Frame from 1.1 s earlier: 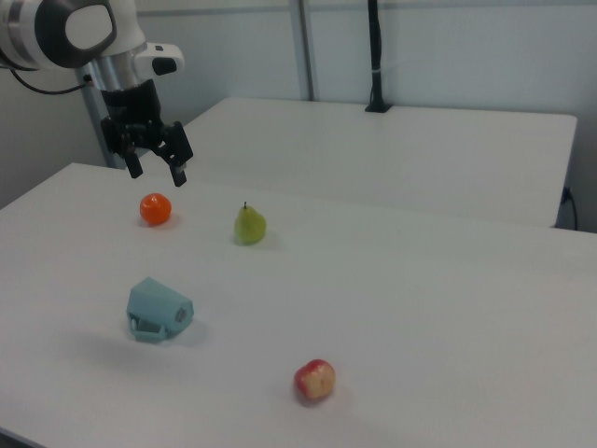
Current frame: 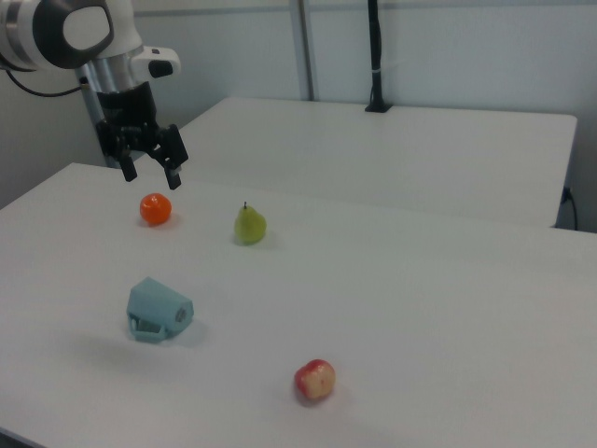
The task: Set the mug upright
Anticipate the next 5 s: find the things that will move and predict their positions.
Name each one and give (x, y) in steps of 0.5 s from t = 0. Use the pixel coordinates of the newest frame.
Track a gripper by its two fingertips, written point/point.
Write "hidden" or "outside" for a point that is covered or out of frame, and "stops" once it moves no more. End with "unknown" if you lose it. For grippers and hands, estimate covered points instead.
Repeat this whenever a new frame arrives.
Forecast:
teal mug: (160, 310) (160, 310) (160, 310) (160, 310) (160, 310) (160, 310) (161, 309) (162, 308) (161, 301) (154, 276) (145, 258)
black two-finger gripper: (131, 179)/(174, 188) (100, 190)/(139, 192) (70, 200)/(103, 197) (81, 232)/(108, 219) (103, 269)/(122, 246) (122, 292)/(135, 267) (136, 290)/(145, 276) (149, 287)/(154, 283) (151, 280)/(156, 277) (148, 256)/(153, 253) (148, 242)/(152, 239)

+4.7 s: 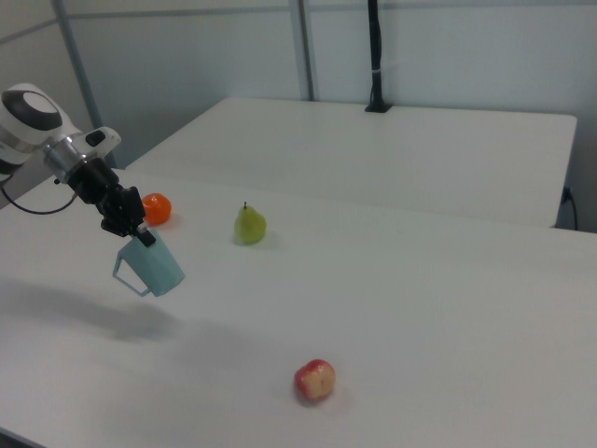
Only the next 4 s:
teal mug: (151, 264) (141, 253) (148, 256) (158, 262) (169, 268) stops
black two-finger gripper: (147, 245)/(152, 243) (148, 239)/(153, 236) (158, 243)/(163, 241) (171, 248)/(175, 248) (183, 254)/(187, 255) (181, 254)/(194, 257) (168, 225)/(202, 228) (152, 198)/(198, 201) (138, 183)/(183, 188)

